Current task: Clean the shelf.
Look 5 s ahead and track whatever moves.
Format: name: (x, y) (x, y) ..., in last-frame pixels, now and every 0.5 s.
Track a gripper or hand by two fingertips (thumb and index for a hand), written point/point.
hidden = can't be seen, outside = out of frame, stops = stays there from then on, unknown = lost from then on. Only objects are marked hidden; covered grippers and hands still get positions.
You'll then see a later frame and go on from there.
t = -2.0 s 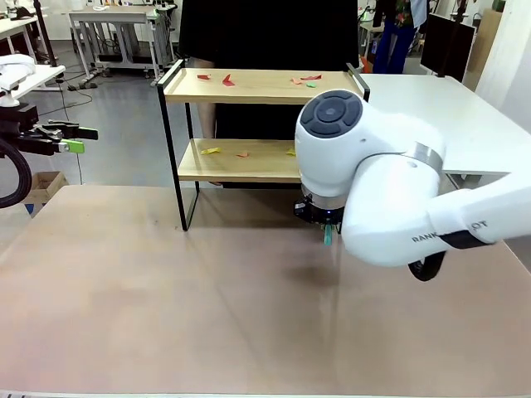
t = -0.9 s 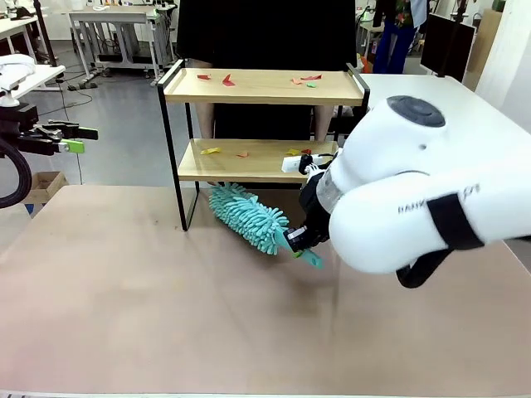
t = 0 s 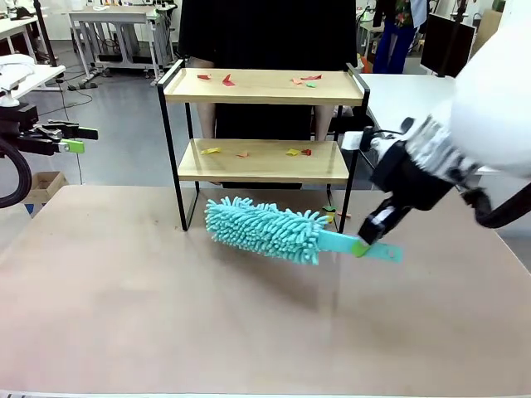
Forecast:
turquoise microfiber duster: (292, 235) (355, 243) (385, 248) (394, 252) (394, 252) (393, 252) (393, 252) (393, 252) (393, 252) (386, 252) (352, 253)
hand on the left: (217, 170)/(217, 183) (217, 170)/(217, 183) (217, 170)/(217, 183) (217, 170)/(217, 183) (217, 170)/(217, 183) (217, 170)/(217, 183) (217, 170)/(217, 183) (222, 169)/(222, 183) (228, 170)/(228, 183) (229, 170)/(228, 183) (223, 169)/(223, 182)
hand on the right: outside outside outside outside outside outside (275, 121)/(270, 127) (269, 138)/(264, 144) (269, 138)/(264, 145) (269, 136)/(264, 143) (270, 124)/(264, 130)
robot's right gripper: (358, 253)/(355, 255) (431, 254)/(429, 257) (485, 257)/(483, 260) (488, 260)/(486, 264) (488, 260)/(486, 264) (488, 260)/(486, 264) (488, 260)/(486, 264) (488, 260)/(486, 264) (488, 260)/(486, 264) (488, 260)/(486, 264) (458, 264)/(456, 267)

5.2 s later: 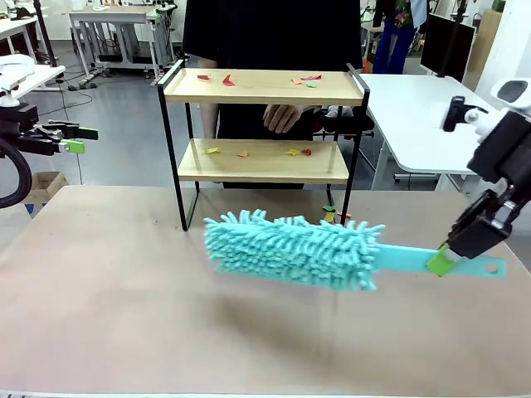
turquoise microfiber duster: (339, 254) (265, 206) (250, 178) (247, 189) (225, 171) (209, 159) (199, 149) (202, 147) (203, 149) (201, 155) (201, 157)
robot's right gripper: (436, 268)/(435, 271) (354, 248)/(349, 249) (304, 230)/(297, 229) (302, 235)/(295, 234) (257, 221)/(250, 219) (225, 197)/(218, 195) (205, 180)/(198, 177) (202, 170)/(196, 167) (194, 172)/(188, 170) (188, 188)/(182, 186) (187, 190)/(181, 188)

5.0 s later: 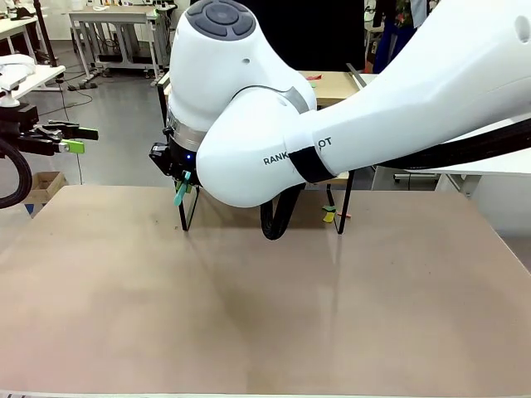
turquoise microfiber duster: (201, 157) (215, 154) (245, 151) (295, 148) (322, 145) (318, 142) (314, 138) (291, 151) (286, 176) (297, 207) (360, 256)
small red paper scrap: hidden hidden hidden hidden (352, 190) (347, 199) (342, 208) (341, 210) hidden hidden (341, 210)
robot's right gripper: (187, 190)/(181, 188) (195, 188)/(189, 185) (240, 185)/(235, 183) (298, 177)/(292, 175) (343, 176)/(337, 175) (335, 173)/(329, 172) (325, 162)/(319, 161) (320, 178)/(315, 177) (333, 190)/(328, 190) (377, 219)/(374, 220) (454, 270)/(452, 273)

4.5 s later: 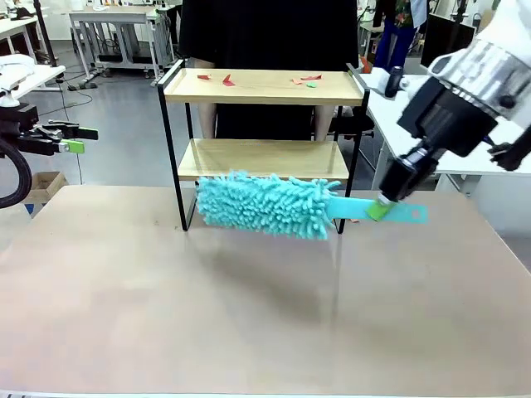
turquoise microfiber duster: (297, 207) (360, 256) (387, 279) (387, 280) (387, 280) (387, 280) (387, 280) (387, 280) (377, 269) (318, 215) (239, 125)
hand on the right: outside outside outside outside (287, 99)/(282, 107) (280, 70)/(275, 75) (276, 65)/(272, 71) (276, 66)/(271, 72) (276, 66)/(271, 72) (279, 64)/(276, 70) outside
robot's right gripper: (377, 219)/(374, 220) (454, 270)/(452, 273) (476, 288)/(474, 290) (475, 288)/(473, 290) (475, 288)/(473, 290) (475, 288)/(473, 290) (475, 288)/(473, 290) (475, 288)/(473, 290) (472, 284)/(470, 286) (430, 234)/(428, 235) (319, 158)/(313, 156)

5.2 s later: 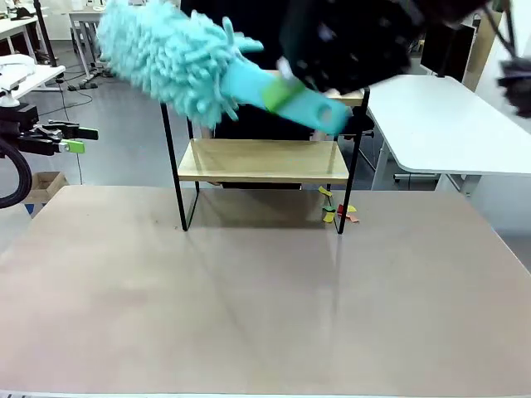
turquoise microfiber duster: (209, 70) (203, 54) (193, 49) (184, 35) (179, 38) (174, 46) (173, 54) (177, 60) (180, 65) (203, 69) (254, 69)
orange paper scrap: hidden (296, 81) (296, 81) (296, 81) (296, 81) (296, 81) (296, 81) (296, 81) (296, 81) (302, 81) (315, 82)
robot's right gripper: (272, 103)/(263, 99) (245, 76)/(236, 71) (238, 78)/(228, 73) (196, 51)/(186, 46) (181, 54)/(173, 49) (172, 68)/(164, 64) (158, 69)/(151, 65) (165, 86)/(157, 83) (165, 87)/(158, 84) (188, 89)/(181, 86) (253, 84)/(246, 82)

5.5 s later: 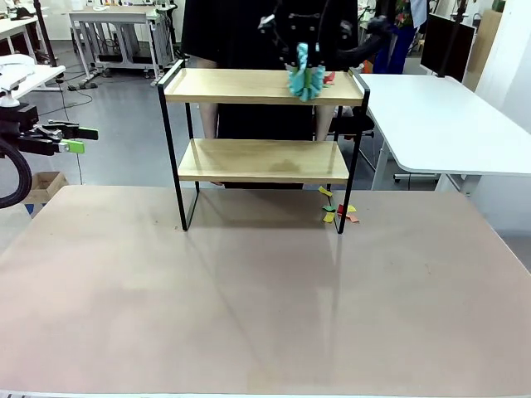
turquoise microfiber duster: (305, 69) (337, 67) (356, 59) (355, 41) (353, 23) (341, 30) (312, 76) (284, 123) (318, 192) (352, 262) (357, 277)
orange paper scrap: (329, 82) hidden hidden hidden hidden (336, 211) stops
long red paper scrap: (329, 77) (354, 164) (369, 216) stops
green paper scrap: (325, 85) (327, 137) (328, 167) stops
robot's right gripper: (305, 86)/(298, 85) (363, 89)/(355, 89) (373, 74)/(365, 74) (366, 76)/(358, 75) (364, 23)/(357, 21) (364, 30)/(357, 26) (358, 46)/(353, 41) (383, 121)/(380, 120) (438, 224)/(437, 226) (454, 265)/(453, 267) (452, 265)/(452, 268)

